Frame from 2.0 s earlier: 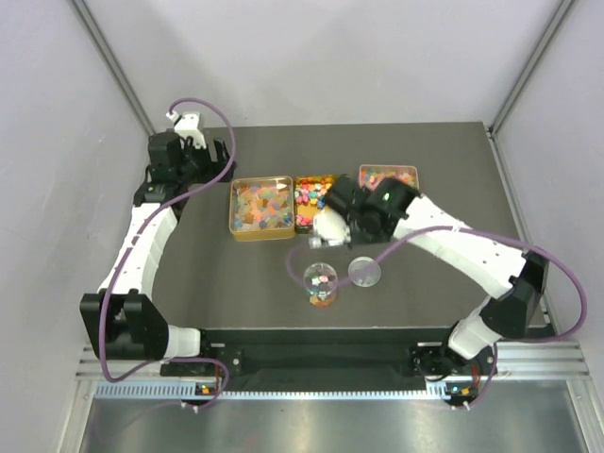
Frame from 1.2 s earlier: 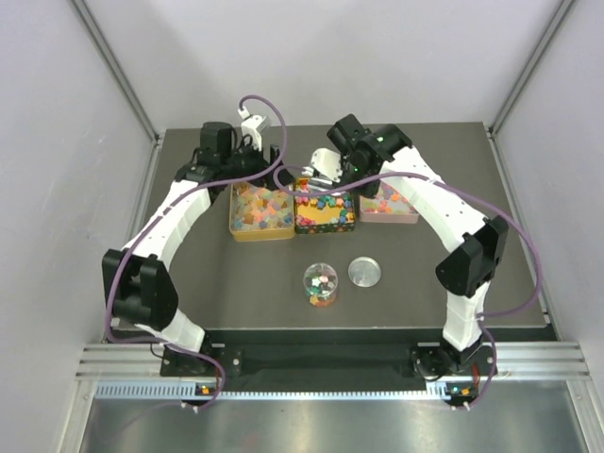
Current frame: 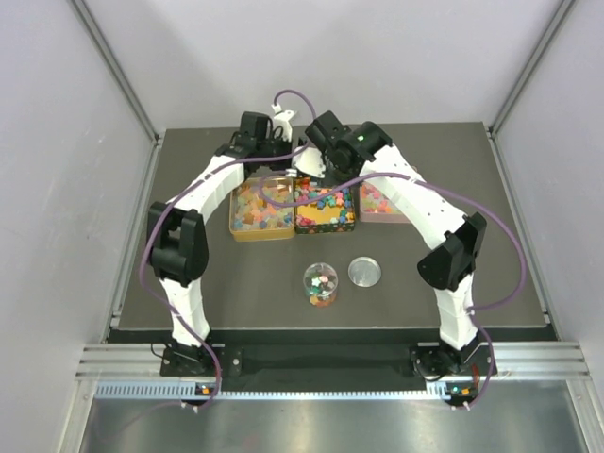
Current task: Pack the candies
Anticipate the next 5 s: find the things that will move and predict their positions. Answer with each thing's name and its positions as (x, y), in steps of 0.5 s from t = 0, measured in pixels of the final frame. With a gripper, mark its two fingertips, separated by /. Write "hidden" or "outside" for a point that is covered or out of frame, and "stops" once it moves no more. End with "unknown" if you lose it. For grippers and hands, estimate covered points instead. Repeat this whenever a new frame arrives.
metal scoop: (315, 175) (326, 178) (346, 191) (346, 193) (343, 192) (333, 196) (323, 204) (320, 206) (317, 206) (315, 209) (312, 192)
robot's left gripper: (298, 168)/(316, 173) (293, 162)/(312, 167) (223, 158)/(247, 159) (226, 161)/(250, 162) (220, 167)/(245, 167) (216, 167)/(241, 167) (212, 163)/(238, 162) (213, 169)/(238, 170) (213, 167)/(238, 169) (207, 149)/(233, 153) (205, 144)/(232, 148)
robot's right gripper: (355, 178)/(355, 175) (353, 175)/(354, 173) (360, 192)/(361, 190) (361, 192)/(361, 190) (355, 191)/(355, 189) (351, 198)/(351, 196) (345, 205)/(346, 204) (345, 219)/(346, 218) (340, 217)/(341, 215) (342, 222)/(343, 221) (337, 207)/(338, 206)

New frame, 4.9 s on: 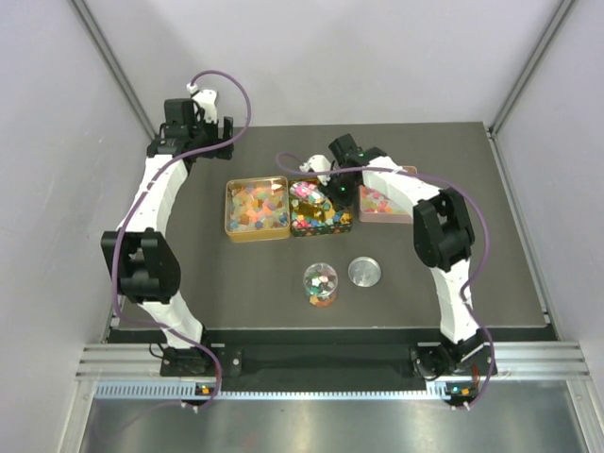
metal scoop: (311, 194) (319, 176) (332, 222) (340, 256) (340, 270) (336, 273) (340, 247) (321, 200) (306, 206) (312, 216) (307, 200)
robot's left gripper: (205, 144)/(232, 148) (205, 146)/(232, 149) (194, 158)/(222, 160) (193, 164)/(222, 165) (192, 169)/(221, 169) (192, 168)/(220, 168) (234, 165)/(254, 168) (284, 186)/(300, 194) (288, 181)/(306, 186) (270, 171)/(290, 177) (271, 172)/(290, 179)
robot's right gripper: (337, 209)/(338, 207) (351, 193)/(351, 191) (377, 223)/(377, 221) (383, 248)/(383, 246) (390, 252)/(389, 249) (391, 250)/(390, 248) (388, 227)/(388, 224) (364, 197)/(365, 194) (340, 199)/(340, 197) (353, 210)/(353, 207) (345, 192)/(346, 189)

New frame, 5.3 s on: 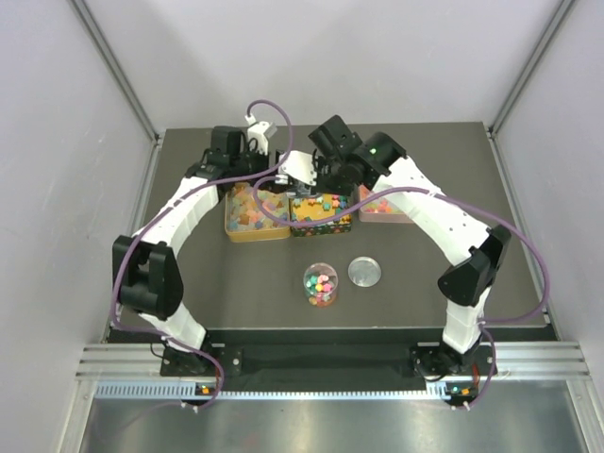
metal scoop: (304, 191) (308, 186) (345, 184) (404, 184) (411, 184) (406, 183) (394, 185) (390, 189) (405, 194) (412, 198) (418, 198)
robot's left gripper: (278, 179)/(297, 185) (286, 174)/(305, 181) (251, 157)/(275, 162) (248, 154)/(272, 159) (248, 164)/(271, 169) stops
robot's right gripper: (333, 187)/(334, 184) (321, 179)/(322, 176) (372, 175)/(373, 173) (406, 181)/(407, 179) (414, 182)/(416, 180) (410, 177)/(412, 175) (384, 179)/(384, 177) (396, 186)/(396, 184) (407, 192)/(408, 190) (413, 196)/(414, 194) (420, 199)/(422, 198)

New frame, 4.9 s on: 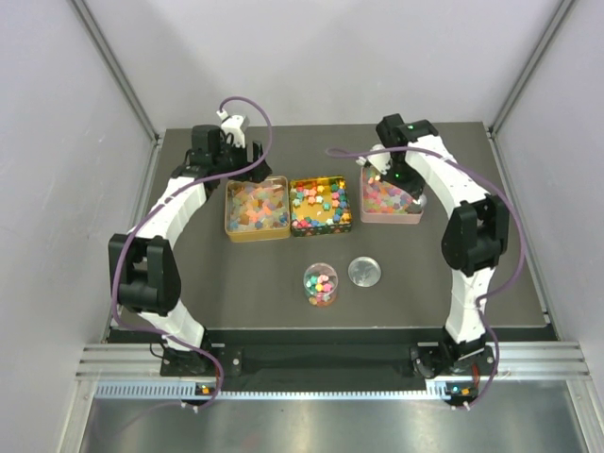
pink candy tin: (391, 194) (391, 194) (390, 193) (384, 185) (384, 185) (387, 184) stops
metal scoop: (416, 198) (418, 198) (417, 197) (408, 186) (404, 181) (406, 174) (398, 172) (389, 171) (381, 171) (395, 181) (403, 188)
robot's left gripper: (248, 167)/(271, 171) (249, 165)/(271, 169) (249, 166)/(271, 169) (247, 168)/(270, 170) (248, 162)/(271, 166) (242, 165)/(265, 167) (240, 168)/(263, 168) (237, 164)/(260, 165) (238, 164)/(261, 165) (238, 158)/(261, 160) (243, 158)/(266, 161)
robot's right gripper: (418, 198)/(419, 196) (426, 205)/(427, 203) (424, 199)/(425, 197) (409, 183)/(410, 181) (408, 178)/(409, 176) (415, 161)/(415, 159) (399, 167)/(398, 165) (378, 175)/(378, 173) (396, 168)/(396, 166) (421, 175)/(422, 173) (413, 189)/(414, 187)

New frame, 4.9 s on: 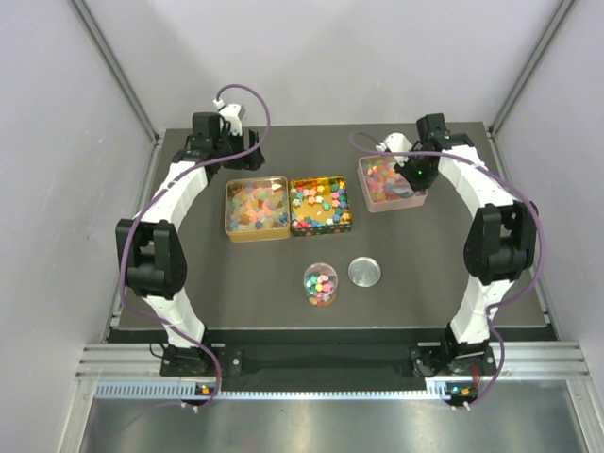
pink candy tin: (392, 182) (392, 182) (390, 180) (388, 176) (385, 172) (383, 170) (383, 171) (380, 177) (369, 193) (373, 199) (373, 199)
metal scoop: (405, 189) (397, 186) (391, 183) (389, 178) (387, 173) (380, 170) (375, 170) (369, 173) (357, 189) (360, 195) (363, 186)
robot's left gripper: (241, 158)/(264, 160) (244, 158)/(268, 161) (247, 159)/(270, 162) (256, 162)/(279, 166) (258, 166)/(281, 171) (259, 170)/(281, 175) (260, 171)/(283, 176) (261, 172)/(283, 177) (260, 173)/(283, 177) (256, 168)/(279, 173) (250, 142)/(274, 149)
robot's right gripper: (414, 189)/(415, 187) (410, 192)/(412, 191) (405, 195)/(407, 193) (403, 184)/(404, 183) (409, 176)/(410, 175) (407, 175)/(408, 174) (404, 181)/(405, 179) (399, 188)/(400, 186) (388, 205)/(389, 204) (391, 215)/(392, 213) (393, 205)/(394, 203)

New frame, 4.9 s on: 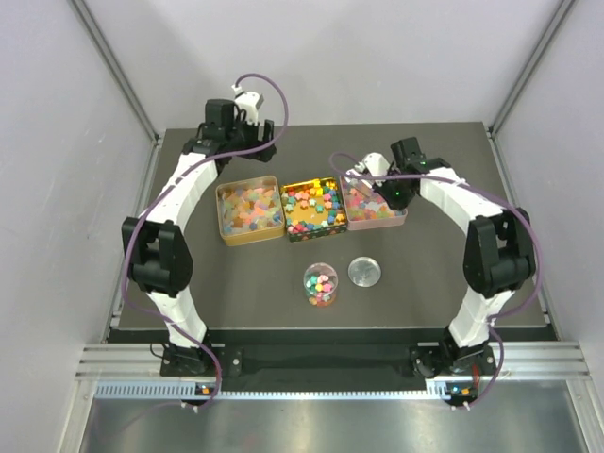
metal scoop: (363, 184) (360, 198) (336, 236) (341, 258) (334, 265) (322, 265) (283, 225) (270, 218) (276, 208) hidden hidden
robot's left gripper: (251, 143)/(275, 150) (227, 147)/(252, 151) (208, 166)/(234, 168) (202, 174)/(228, 176) (191, 178)/(219, 180) (184, 188)/(214, 190) (172, 190)/(200, 188) (181, 203)/(205, 198) (190, 193)/(211, 186) (204, 185)/(224, 182) (253, 185)/(274, 187)
robot's right gripper: (392, 206)/(393, 204) (403, 208)/(403, 206) (381, 227)/(380, 224) (388, 235)/(387, 233) (389, 238)/(388, 236) (378, 231)/(377, 228) (341, 195)/(341, 192) (316, 199)/(315, 197) (344, 166)/(344, 164) (406, 142)/(407, 140) (404, 145)/(406, 143)

